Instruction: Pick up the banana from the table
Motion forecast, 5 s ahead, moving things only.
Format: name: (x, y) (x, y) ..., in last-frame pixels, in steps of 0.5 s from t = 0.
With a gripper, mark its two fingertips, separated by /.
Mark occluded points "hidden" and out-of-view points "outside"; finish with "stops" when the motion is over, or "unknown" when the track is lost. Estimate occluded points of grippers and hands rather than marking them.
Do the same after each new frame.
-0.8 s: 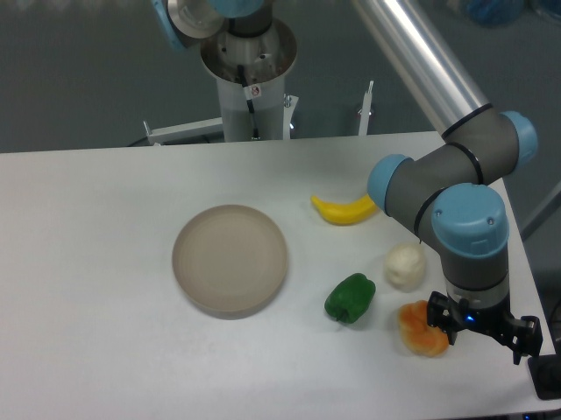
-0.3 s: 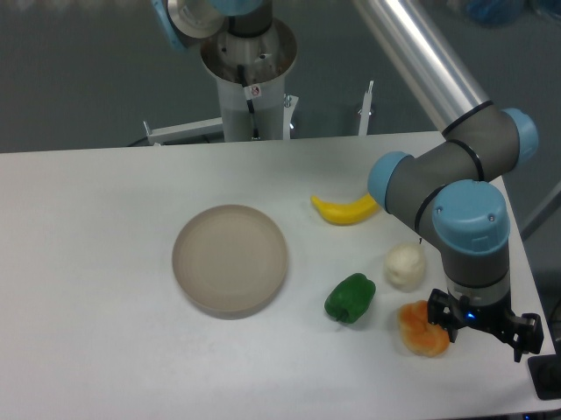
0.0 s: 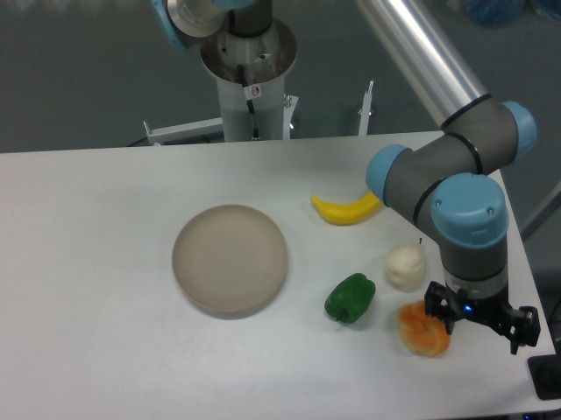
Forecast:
yellow banana: (358, 206) (358, 206) (358, 206) (358, 206) (358, 206) (358, 206) (358, 206) (357, 207) (359, 212) (385, 221) (418, 244)
gripper: (518, 351)/(456, 332) (498, 278)/(442, 254) (489, 197)/(442, 169) (443, 177)/(403, 150) (413, 190)/(376, 166) (398, 205)/(364, 179) (392, 212)/(359, 187) (386, 210)/(360, 191) (379, 206)/(370, 199) (409, 212)/(400, 206) (458, 235)/(446, 228)

